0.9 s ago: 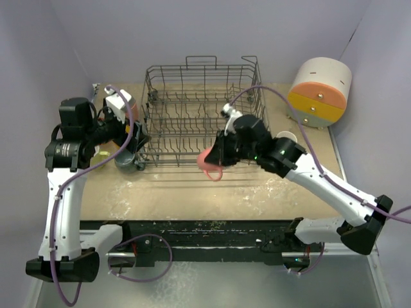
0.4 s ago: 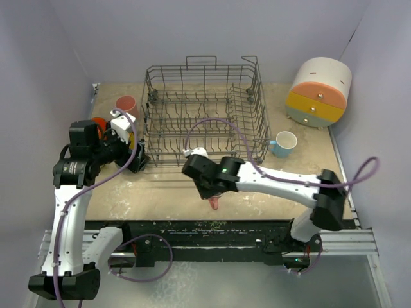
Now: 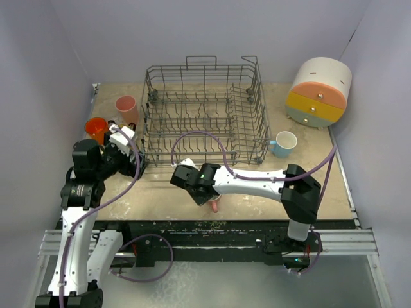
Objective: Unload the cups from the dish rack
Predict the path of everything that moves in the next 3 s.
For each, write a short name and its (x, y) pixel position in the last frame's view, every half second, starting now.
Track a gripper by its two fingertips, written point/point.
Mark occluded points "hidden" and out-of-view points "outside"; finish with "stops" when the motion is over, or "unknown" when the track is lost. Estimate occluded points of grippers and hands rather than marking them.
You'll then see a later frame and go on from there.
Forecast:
robot's left gripper: (129, 147)/(149, 160) (131, 151)/(151, 162) (118, 153)/(142, 158) (122, 163)/(145, 168) stops
robot's right gripper: (204, 198)/(204, 198) (199, 199)/(203, 196) (195, 193)/(212, 180) (243, 161)/(270, 163) (272, 161)/(298, 169) (287, 164)/(309, 177) (295, 146)/(311, 163)

